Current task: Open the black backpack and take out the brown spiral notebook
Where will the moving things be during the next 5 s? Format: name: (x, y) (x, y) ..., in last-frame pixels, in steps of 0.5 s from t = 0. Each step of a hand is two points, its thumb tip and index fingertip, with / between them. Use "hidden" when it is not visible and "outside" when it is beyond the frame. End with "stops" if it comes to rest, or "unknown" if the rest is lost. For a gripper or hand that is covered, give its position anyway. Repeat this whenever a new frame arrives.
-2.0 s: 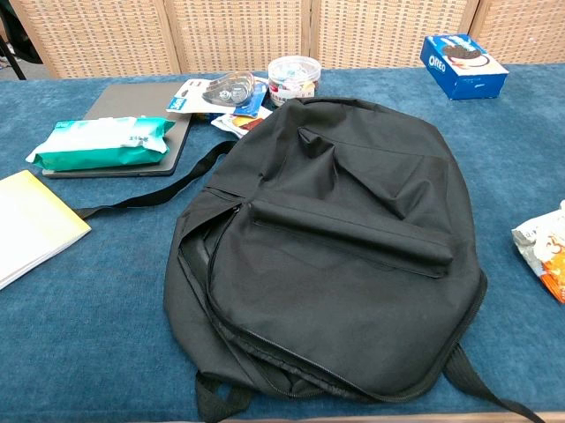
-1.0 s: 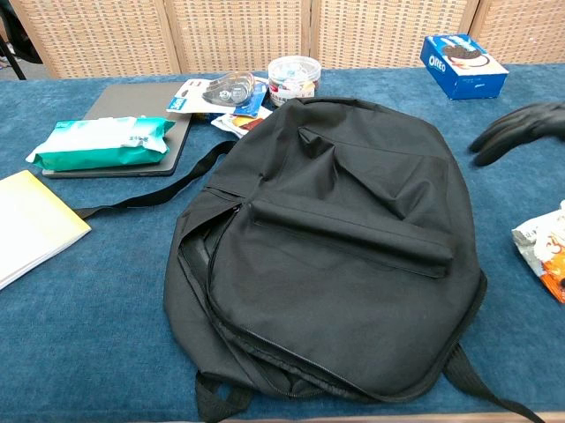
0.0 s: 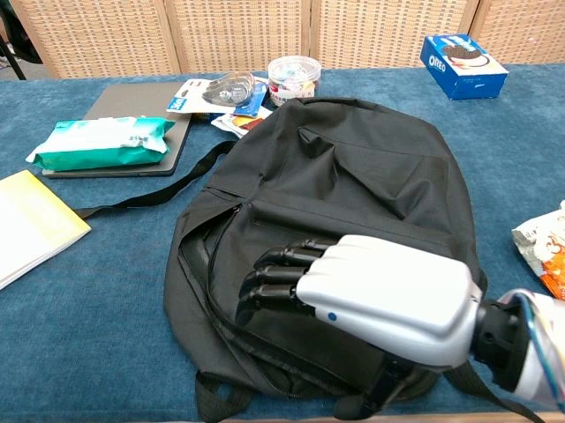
black backpack: (327, 253) (327, 253) (327, 251) (327, 251) (325, 249) (324, 247) (323, 244) (323, 238) (323, 237) stops
left hand: outside outside outside outside outside outside outside outside (104, 276)/(149, 221) (210, 297)/(247, 256) (273, 310)/(307, 279)
right hand: (336, 410)/(240, 323) (309, 390)/(230, 314) (298, 347)/(241, 295) (295, 332)/(254, 295) (295, 300)/(258, 266) (295, 234)/(267, 221) (300, 152)/(279, 155) (314, 86)/(298, 86) (324, 68)/(307, 69) (321, 65)/(302, 66) (306, 72)/(285, 72)

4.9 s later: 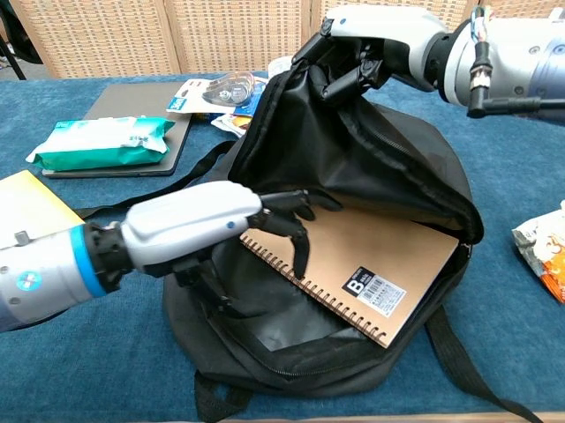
black backpack: (323, 235) (323, 228) (316, 236) (310, 230) (309, 219) (309, 217) (309, 215) (311, 215) (319, 228) (320, 240) (318, 244)
brown spiral notebook: (350, 252) (350, 249) (338, 251) (334, 255) (332, 259) (330, 258) (329, 229) (317, 201) (296, 161) (232, 60) (94, 47)
left hand: (266, 310)/(299, 278) (303, 311)/(335, 283) (303, 300)/(333, 275) (307, 309)/(344, 279) (308, 331)/(377, 259) (309, 332)/(387, 250) (313, 274)/(385, 242) (302, 211)/(358, 208) (243, 127)/(301, 106) (163, 12)/(199, 4) outside
right hand: (314, 71)/(294, 71) (273, 73)/(250, 76) (233, 111)/(211, 110) (223, 90)/(204, 88) (242, 54)/(226, 48) (247, 45)/(232, 37) (249, 36)/(234, 29) (277, 27)/(263, 19) (338, 40)/(326, 32) (375, 64)/(363, 58) (376, 94)/(366, 86)

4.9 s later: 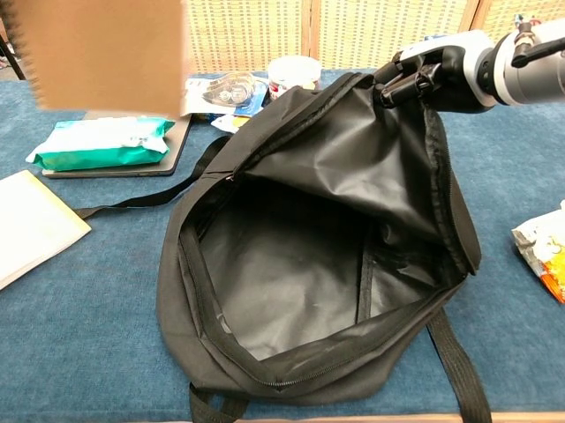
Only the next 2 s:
brown spiral notebook: (103, 37) (55, 87) (13, 122) (0, 159) (2, 172)
right hand: (377, 92)/(368, 84) (370, 101)/(357, 93) (371, 130)/(356, 108) (477, 173)/(395, 100) outside

